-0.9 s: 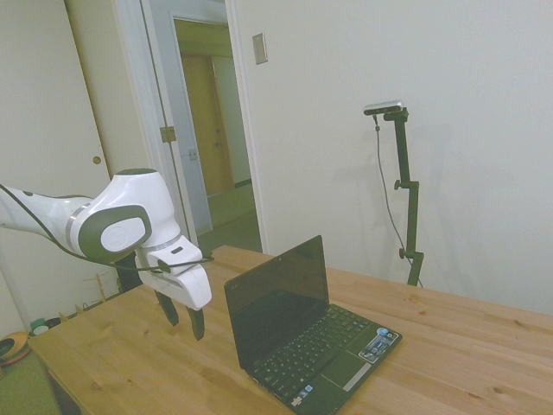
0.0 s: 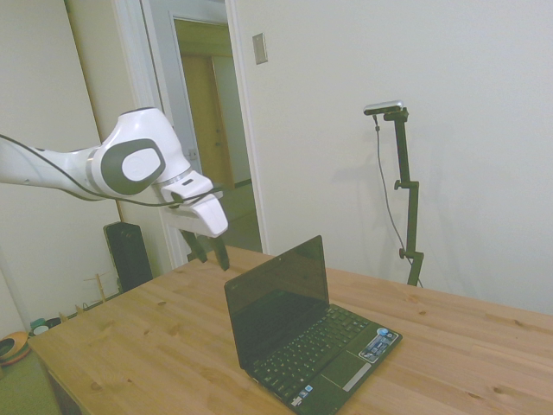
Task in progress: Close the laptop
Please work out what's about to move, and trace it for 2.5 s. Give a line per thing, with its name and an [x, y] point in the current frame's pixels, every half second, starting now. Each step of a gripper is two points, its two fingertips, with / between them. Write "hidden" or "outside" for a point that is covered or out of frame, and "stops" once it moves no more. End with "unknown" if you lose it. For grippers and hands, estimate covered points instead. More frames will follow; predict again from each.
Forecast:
black laptop: [304, 329] [304, 329] [305, 329] [306, 329] [316, 343] [322, 356]
gripper: [225, 264]/[206, 257] [260, 262]/[240, 254] [264, 268]/[247, 260] [265, 276]/[258, 272] [280, 299]/[279, 298] [317, 359]/[317, 359]

